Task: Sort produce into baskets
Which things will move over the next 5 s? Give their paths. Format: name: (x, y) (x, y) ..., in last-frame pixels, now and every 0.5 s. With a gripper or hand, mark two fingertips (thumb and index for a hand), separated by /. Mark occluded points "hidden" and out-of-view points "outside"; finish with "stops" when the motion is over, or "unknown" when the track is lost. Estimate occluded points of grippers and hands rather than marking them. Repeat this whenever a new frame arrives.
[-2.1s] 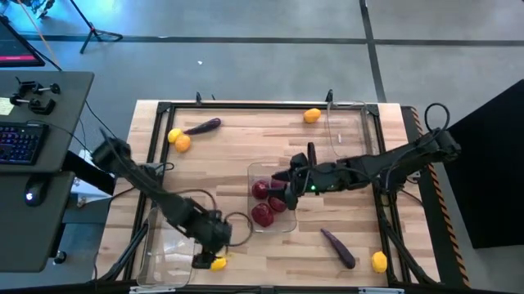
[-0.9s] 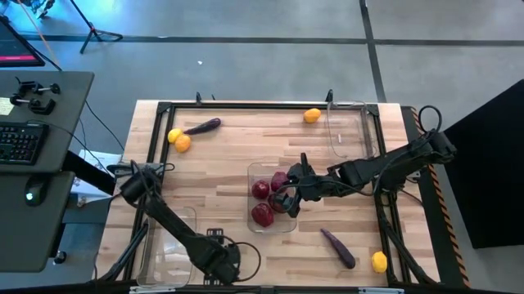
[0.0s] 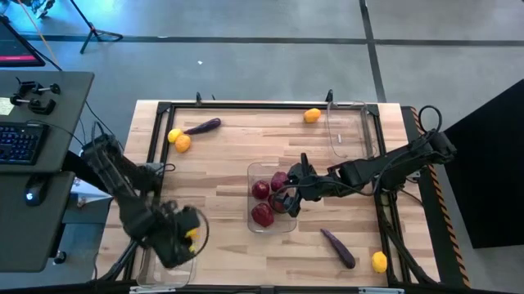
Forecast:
yellow lemon: (189, 234) (181, 253) (186, 256) stops
orange citrus fruit: (183, 143) (183, 143) (183, 143) hidden (183, 143) (183, 143) (184, 144) (187, 144) (197, 148) (197, 163) (186, 185)
robot's left gripper: (188, 227)/(192, 238) (172, 243)/(176, 254) (174, 234)/(183, 252) (193, 180)/(207, 192) (186, 146)/(201, 154) (178, 140)/(194, 145) (175, 141)/(191, 145) (182, 145)/(193, 147) (200, 137)/(208, 139) (202, 193)/(207, 197) (195, 219)/(200, 224)
robot's right gripper: (275, 199)/(284, 184) (276, 198)/(285, 184) (277, 199)/(286, 184) (276, 193)/(285, 177) (281, 175)/(294, 164) (282, 158)/(295, 147) (284, 157)/(296, 145) (284, 156)/(297, 145) (289, 151)/(302, 141) (291, 152)/(304, 142) (298, 158)/(310, 145)

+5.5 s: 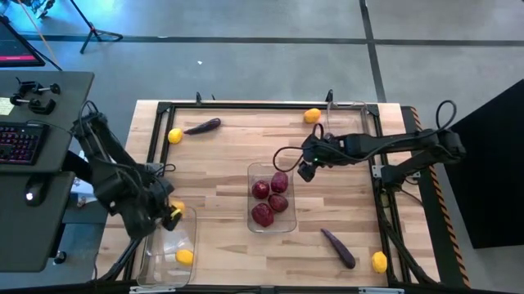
orange citrus fruit: (176, 207) (173, 229) stops
yellow lemon: (175, 136) (175, 136) (175, 136) (175, 136) hidden (175, 136) (175, 136) (178, 134) (188, 136) (206, 142) (213, 167)
purple eggplant: (204, 127) (204, 127) (204, 127) (204, 127) (204, 127) (204, 127) (204, 127) (206, 126) (211, 124) (214, 122) (216, 121)
robot's left gripper: (171, 210)/(180, 216) (164, 227)/(172, 238) (158, 218)/(171, 233) (181, 182)/(197, 191) (167, 131)/(184, 137) (164, 133)/(181, 136) (166, 129)/(183, 131) (168, 137)/(184, 137) (177, 132)/(187, 132) (192, 135)/(200, 135) (223, 171)/(226, 172)
robot's right gripper: (299, 164)/(310, 151) (294, 161)/(305, 148) (293, 161)/(304, 148) (293, 159)/(304, 147) (287, 151)/(300, 141) (286, 142)/(299, 134) (285, 143)/(299, 134) (286, 144)/(299, 135) (286, 144)/(299, 135) (286, 149)/(298, 138) (296, 150)/(307, 138)

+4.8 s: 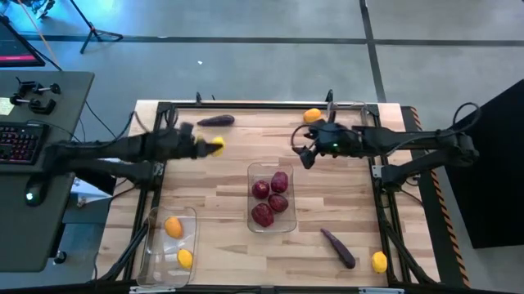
yellow lemon: (185, 258) (185, 258) (185, 258) (185, 261) (185, 268) stops
yellow lemon: (216, 146) (207, 198) (188, 227) (173, 235) (169, 247) stops
robot's left gripper: (218, 146)/(221, 146) (222, 211)/(224, 214) (176, 225)/(182, 233) (160, 233)/(171, 244) (187, 205)/(199, 217) (237, 158)/(247, 171) (235, 144)/(245, 157) (225, 128)/(235, 146) (235, 139)/(241, 155) stops
robot's right gripper: (292, 149)/(303, 137) (300, 154)/(311, 141) (302, 151)/(313, 139) (302, 147)/(315, 134) (301, 168)/(309, 155) (336, 228)/(345, 212) (368, 266)/(375, 248) (382, 274)/(386, 267) (390, 272)/(390, 272) (382, 264)/(382, 264) (365, 238)/(365, 238)

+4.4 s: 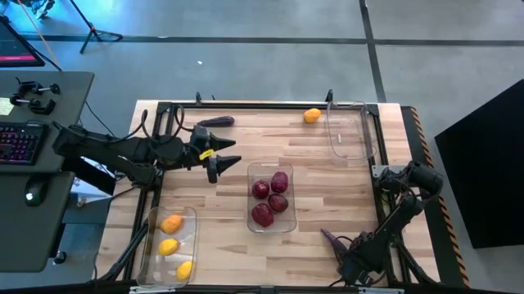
yellow lemon: hidden hidden hidden (349, 224) hidden (338, 215) (306, 213) (229, 227) (195, 230) (187, 220) (187, 225)
robot's left gripper: (236, 143)/(241, 157) (236, 143)/(241, 157) (235, 144)/(241, 157) (236, 145)/(241, 158) (236, 145)/(241, 157) (235, 141)/(241, 152) (232, 160)/(229, 176) stops
robot's right gripper: (386, 267)/(386, 267) (366, 241)/(366, 241) (358, 232)/(358, 232) (353, 225)/(368, 223) (342, 227)/(359, 223) (345, 228)/(353, 226) (300, 212)/(305, 209) (223, 233)/(227, 226) (188, 235)/(192, 228) (182, 222)/(187, 215) (180, 230)/(185, 219)

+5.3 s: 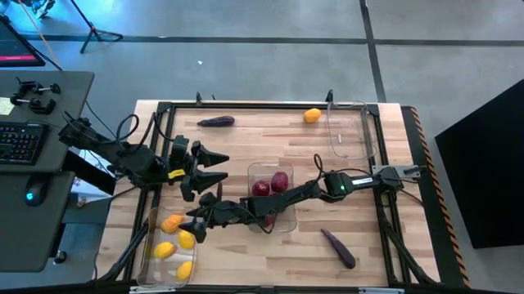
robot's left gripper: (229, 159)/(228, 174) (224, 152)/(223, 168) (226, 138)/(227, 151) (250, 101)/(257, 104) (243, 78)/(250, 81) (220, 57)/(225, 59) (222, 60)/(227, 61) stops
robot's right gripper: (178, 225)/(186, 214) (241, 188)/(252, 173) (306, 157)/(322, 150) (304, 115)/(316, 115) (297, 107)/(308, 113) (297, 100)/(307, 110) (303, 106)/(312, 117) (308, 109)/(317, 120) (308, 112)/(316, 123) (305, 110)/(314, 120) (301, 110)/(312, 119)

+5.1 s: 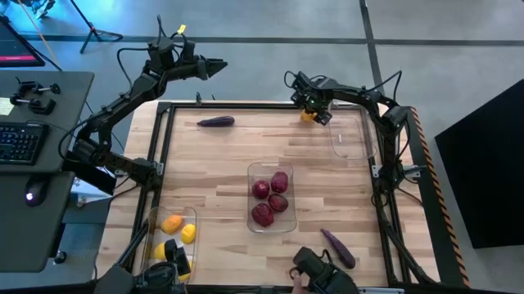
orange citrus fruit: (309, 114) (309, 114) (308, 116) (304, 117) (273, 117) (237, 153) (210, 199) (187, 216) (187, 218) (188, 228) (175, 261)
hand on the right: (296, 272)/(314, 273) (298, 270)/(314, 271) (295, 277)/(312, 276) (295, 283)/(311, 280) outside outside outside outside outside outside outside
robot's left gripper: (223, 61)/(227, 64) (224, 62)/(228, 65) (225, 64)/(228, 66) (224, 58)/(225, 60) (227, 65)/(222, 67) (219, 86)/(215, 91) (198, 92)/(197, 96) (204, 109)/(201, 115) (204, 108)/(201, 114) stops
robot's right gripper: (301, 109)/(311, 119) (304, 108)/(314, 117) (302, 116)/(311, 124) (298, 118)/(304, 122) (274, 102)/(281, 101) (235, 163)/(237, 155) (208, 209)/(209, 202) (185, 226)/(186, 218) (183, 231)/(185, 223) (182, 233)/(184, 219) (181, 223)/(177, 209)

